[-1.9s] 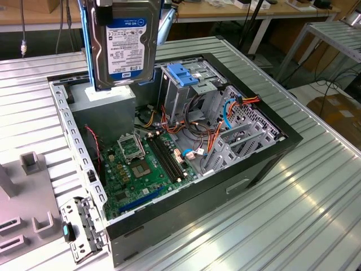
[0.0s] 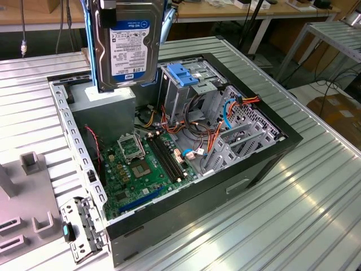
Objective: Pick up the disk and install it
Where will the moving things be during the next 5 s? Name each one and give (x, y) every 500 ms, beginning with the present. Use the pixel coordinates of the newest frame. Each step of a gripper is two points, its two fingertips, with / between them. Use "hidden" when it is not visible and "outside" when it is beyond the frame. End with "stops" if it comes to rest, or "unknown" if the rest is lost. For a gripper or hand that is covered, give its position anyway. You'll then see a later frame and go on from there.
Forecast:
hard disk in blue caddy: (126, 41) (128, 41) (129, 42) (131, 43) (132, 44) (133, 45) (134, 46) (135, 46) (137, 47) (139, 48) (141, 49)
gripper: (105, 19)/(111, 28) (108, 21)/(114, 30) (109, 22)/(115, 31) (110, 22)/(117, 31) (111, 23)/(118, 32) (112, 23)/(119, 32) (113, 24)/(120, 33) (114, 24)/(121, 34) (115, 26)/(122, 35) (117, 27)/(124, 37) (120, 27)/(127, 37)

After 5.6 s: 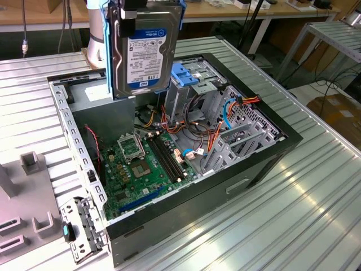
hard disk in blue caddy: (144, 50) (146, 52) (148, 54) (151, 57) (153, 59) (155, 61) (157, 62) (160, 65) (164, 66) (166, 68) (169, 69)
gripper: (123, 28)/(129, 37) (124, 28)/(131, 38) (127, 31)/(134, 41) (130, 34)/(137, 44) (132, 37)/(139, 47) (134, 39)/(141, 49) (136, 40)/(144, 51) (139, 42)/(147, 53) (143, 44)/(151, 55) (146, 45)/(154, 56) (148, 46)/(157, 57)

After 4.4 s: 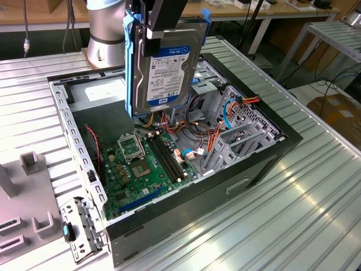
hard disk in blue caddy: (166, 68) (168, 69) (171, 70) (175, 72) (178, 73) (182, 75) (186, 76) (190, 78) (194, 80) (198, 81) (201, 82)
gripper: (145, 45)/(154, 56) (148, 46)/(156, 57) (150, 47)/(159, 58) (154, 48)/(163, 59) (158, 50)/(167, 61) (162, 52)/(171, 63) (165, 53)/(175, 64) (170, 55)/(180, 67) (174, 57)/(184, 68) (178, 58)/(188, 69) (182, 59)/(192, 70)

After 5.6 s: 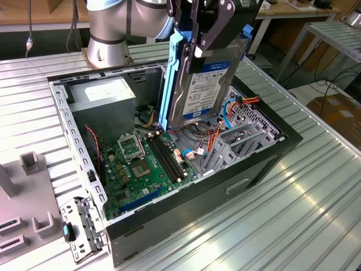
hard disk in blue caddy: (205, 83) (208, 84) (212, 85) (214, 85) (217, 86) (219, 87) (220, 87) (220, 87) (221, 87) stops
gripper: (186, 60)/(196, 71) (189, 60)/(200, 72) (192, 61)/(203, 73) (195, 62)/(206, 73) (199, 63)/(210, 74) (201, 64)/(212, 75) (202, 64)/(213, 76) (202, 64)/(213, 76) stops

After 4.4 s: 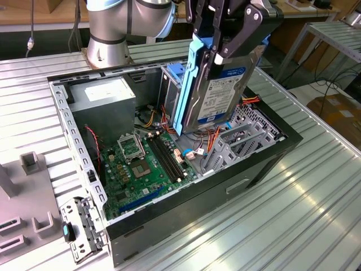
hard disk in blue caddy: (221, 88) (223, 89) (224, 89) (226, 90) (231, 89) (235, 88) (239, 88) (243, 87) (247, 86) (253, 85) (257, 85)
gripper: (203, 65)/(214, 77) (204, 66)/(215, 77) (205, 66)/(216, 78) (208, 67)/(219, 78) (214, 66)/(225, 78) (219, 66)/(231, 77) (224, 66)/(235, 77) (228, 65)/(239, 76) (232, 65)/(244, 76) (240, 64)/(252, 74) (245, 64)/(257, 74)

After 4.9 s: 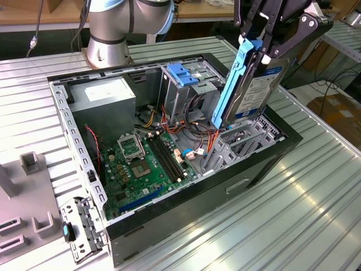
hard disk in blue caddy: (257, 85) (258, 87) (260, 89) (261, 91) (261, 94) (259, 99) (257, 103) (257, 104) (257, 106) stops
gripper: (245, 64)/(256, 74) (249, 65)/(260, 75) (250, 68)/(262, 78) (252, 70)/(263, 80) (255, 74)/(266, 83) (253, 79)/(263, 88) (251, 83)/(261, 93) (250, 88)/(260, 97) (252, 88)/(263, 97) stops

